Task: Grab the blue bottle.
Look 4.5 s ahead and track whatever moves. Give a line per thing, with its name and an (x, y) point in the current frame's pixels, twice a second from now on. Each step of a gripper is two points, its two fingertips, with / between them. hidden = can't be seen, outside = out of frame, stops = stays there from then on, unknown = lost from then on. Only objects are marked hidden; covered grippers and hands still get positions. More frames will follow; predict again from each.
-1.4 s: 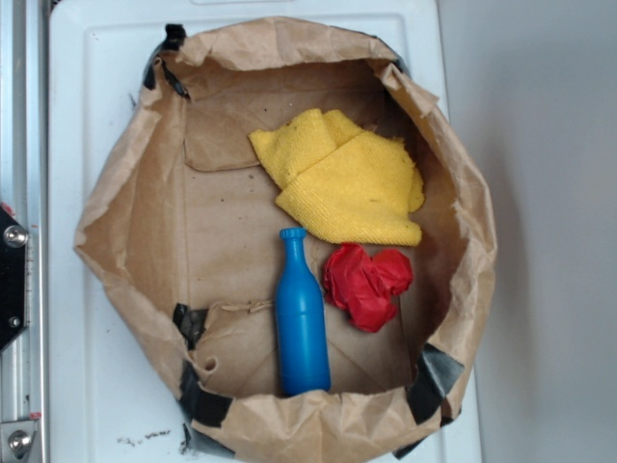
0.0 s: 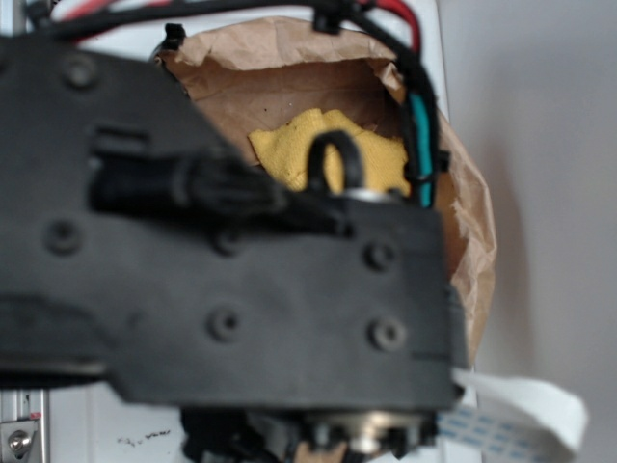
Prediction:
blue plastic bottle: hidden hidden (302, 319) (302, 319) (302, 319) (302, 319) (302, 319) (295, 325) (285, 334) (334, 313)
red crumpled paper: hidden hidden hidden (365, 285) (365, 285) (366, 285) (369, 285) (376, 277) (376, 270) hidden
robot's right gripper: (301, 337)/(250, 461) (305, 333)/(269, 461) (390, 352)/(282, 441) (444, 315)/(337, 363) (360, 326)/(263, 342) (333, 322)/(235, 334) (335, 335)/(239, 345) (343, 378)/(254, 378) (336, 379)/(264, 381) (390, 276)/(318, 320)

